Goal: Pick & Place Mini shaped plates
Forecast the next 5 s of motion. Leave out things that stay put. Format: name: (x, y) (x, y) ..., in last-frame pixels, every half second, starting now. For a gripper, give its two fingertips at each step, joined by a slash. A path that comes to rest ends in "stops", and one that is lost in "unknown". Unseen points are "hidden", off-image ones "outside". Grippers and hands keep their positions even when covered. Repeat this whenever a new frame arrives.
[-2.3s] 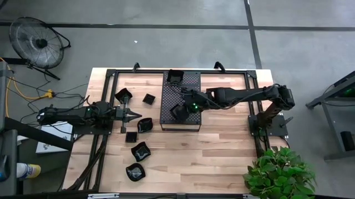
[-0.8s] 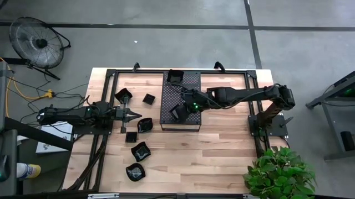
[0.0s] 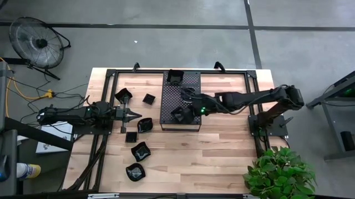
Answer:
robot's right gripper: (183, 111)/(183, 111) (183, 113)/(183, 113) (181, 112)/(181, 112) (181, 110)/(181, 110) (182, 110)/(182, 110) (181, 110)/(182, 109) (181, 109)/(183, 108) (184, 112)/(186, 111) (185, 112)/(185, 111) (184, 112)/(184, 112) (190, 121)/(190, 121)

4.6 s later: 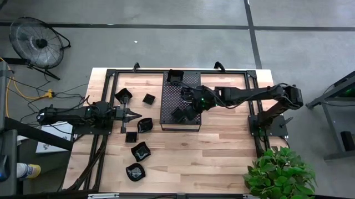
robot's right gripper: (184, 112)/(184, 112) (193, 120)/(193, 120) (203, 121)/(203, 121) (211, 121)/(211, 121) (215, 121)/(215, 121) (218, 120)/(218, 120) (220, 118)/(220, 118) stops

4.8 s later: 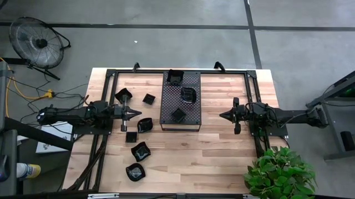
robot's left gripper: (142, 113)/(142, 113) (142, 112)/(142, 112) (135, 94)/(137, 98) (135, 92)/(137, 97) (129, 97)/(131, 101) (126, 98)/(129, 102) (125, 97)/(127, 101) (124, 99)/(126, 102) (125, 100)/(127, 103) stops

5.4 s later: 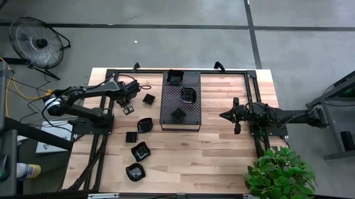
black flared mini dish: (124, 96) (126, 93) (131, 87) (140, 76) (153, 68) (163, 62) (166, 55) (174, 65) (176, 71) stops
robot's left gripper: (125, 102)/(125, 102) (129, 96)/(129, 96) (134, 90)/(134, 90) (137, 79)/(137, 79) (146, 74)/(146, 74) (156, 67)/(156, 67) (161, 61)/(161, 62) (169, 71)/(169, 71) (170, 76)/(170, 77) stops

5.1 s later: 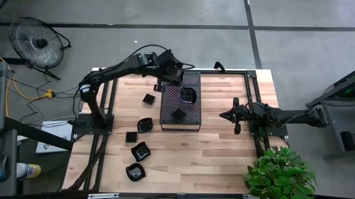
robot's left gripper: (169, 74)/(169, 75) (170, 73)/(170, 73) (171, 78)/(171, 78) (169, 78)/(169, 78) (169, 80)/(169, 80) (170, 80)/(170, 80) (170, 79)/(169, 82) (160, 76)/(159, 79) (148, 81)/(147, 85) (144, 89)/(143, 93) (145, 97)/(143, 100)

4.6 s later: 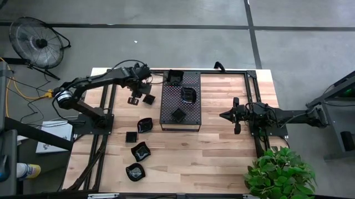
robot's left gripper: (143, 91)/(142, 95) (145, 98)/(143, 101) (147, 100)/(146, 103) (149, 99)/(147, 104) (150, 99)/(147, 104) (148, 98)/(147, 102) (148, 99)/(147, 102) (148, 101)/(147, 102) (147, 101)/(147, 101) (147, 100)/(147, 100) (145, 96)/(145, 96)

